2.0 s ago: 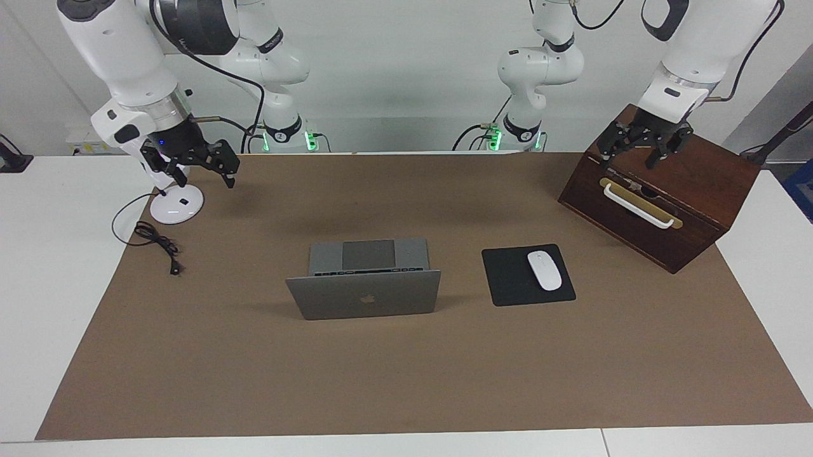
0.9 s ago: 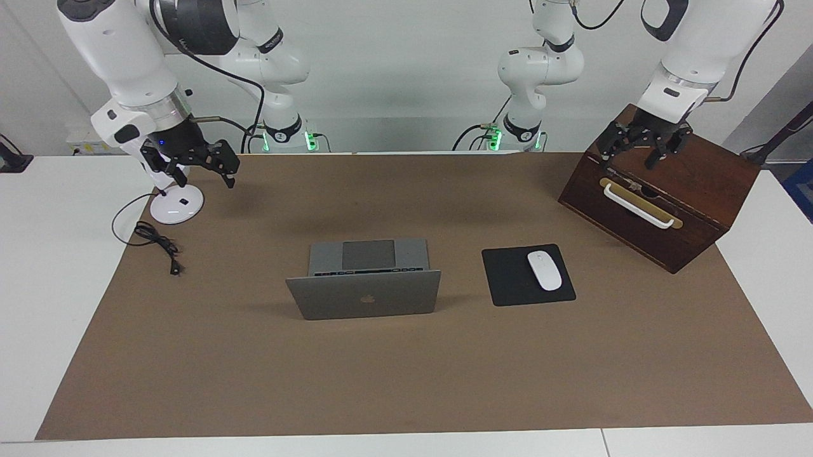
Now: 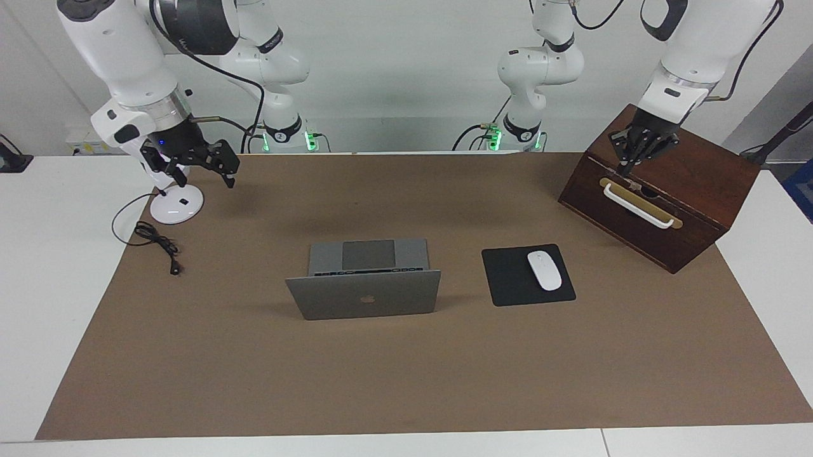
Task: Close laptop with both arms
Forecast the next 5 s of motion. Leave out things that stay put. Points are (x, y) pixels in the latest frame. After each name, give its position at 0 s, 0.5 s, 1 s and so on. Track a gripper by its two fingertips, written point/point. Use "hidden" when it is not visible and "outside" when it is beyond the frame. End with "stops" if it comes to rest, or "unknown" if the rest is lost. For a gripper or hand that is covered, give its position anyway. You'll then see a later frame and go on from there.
robot's left gripper: (623, 170)/(624, 170) (629, 178)/(630, 178) (624, 192)/(624, 192) (593, 204)/(593, 204) (554, 213)/(555, 213) (511, 221)/(511, 221) (481, 234)/(482, 234) (467, 247)/(467, 247) (451, 249)/(451, 249) (431, 243)/(431, 243) (421, 247)/(422, 247)
robot's right gripper: (185, 183)/(229, 185) (185, 183)/(229, 185) (185, 183)/(229, 185) (185, 183)/(229, 185) (185, 183)/(229, 185) (180, 174)/(225, 175) (173, 163)/(222, 159) (181, 206)/(228, 202) (190, 215)/(236, 208) (194, 226)/(235, 219) (212, 230)/(215, 229)

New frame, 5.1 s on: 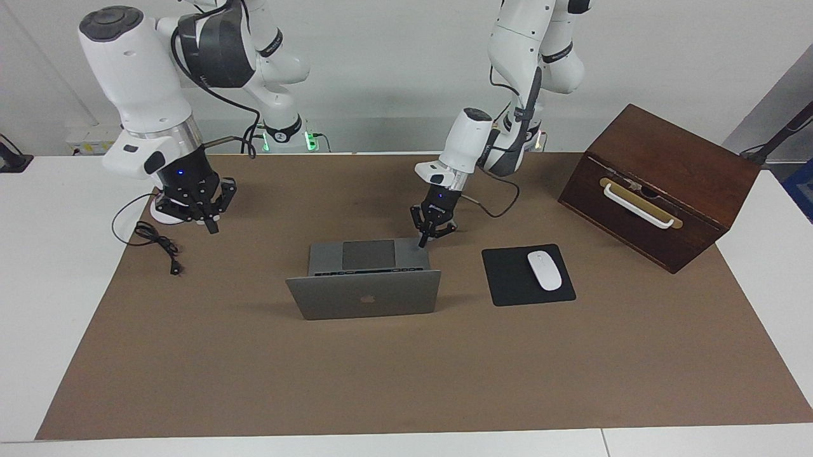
robot's right gripper: (214, 237)/(214, 237) (239, 268)/(239, 268) (264, 291)/(265, 291) (314, 316)/(315, 316) (335, 317)/(335, 316) (345, 307)/(345, 307) (350, 291)/(350, 291) (350, 276)/(350, 276) stops

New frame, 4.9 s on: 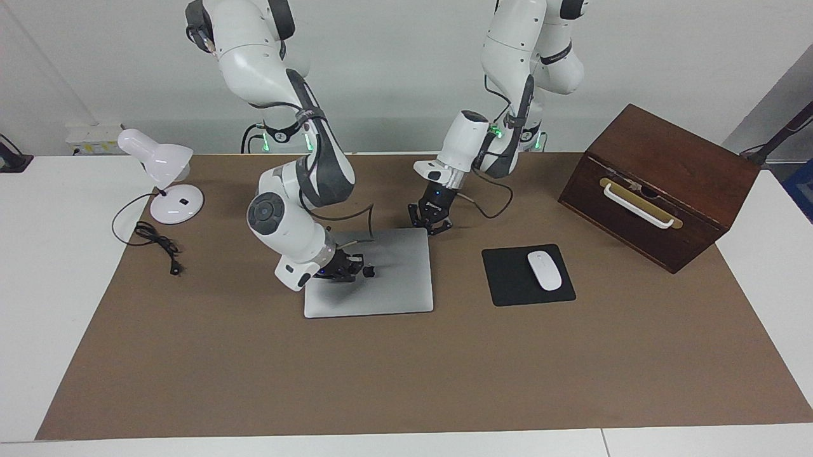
robot's left gripper: (417, 244)/(417, 245) (417, 244)/(417, 245) (417, 244)/(417, 245) (417, 244)/(417, 245) (417, 244)/(417, 245) (423, 243)/(423, 243) (447, 217)/(447, 217) (489, 187)/(490, 187) (533, 174)/(551, 180) (582, 164)/(621, 171) (602, 169)/(643, 174)
robot's right gripper: (351, 278)/(351, 278) (351, 279)/(352, 279) (352, 272)/(352, 272) (325, 253)/(329, 253) (295, 229)/(322, 223) (250, 204)/(294, 198) (239, 206)/(282, 201) (226, 204)/(270, 201) (228, 194)/(272, 191) (225, 197)/(269, 194) (221, 197)/(265, 195)

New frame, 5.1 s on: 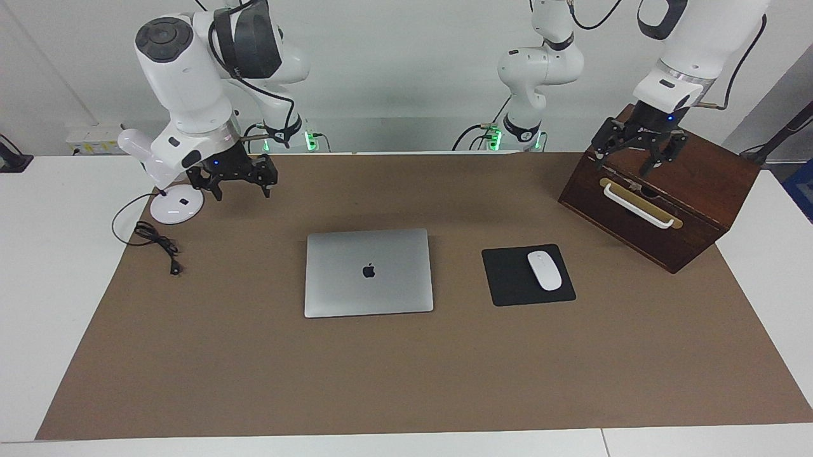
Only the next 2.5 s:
robot's left gripper: (603, 171)/(644, 176) (610, 188)/(652, 189) (612, 187)/(654, 188) (623, 190)/(664, 189) (620, 191)/(661, 189) (615, 189)/(656, 187)

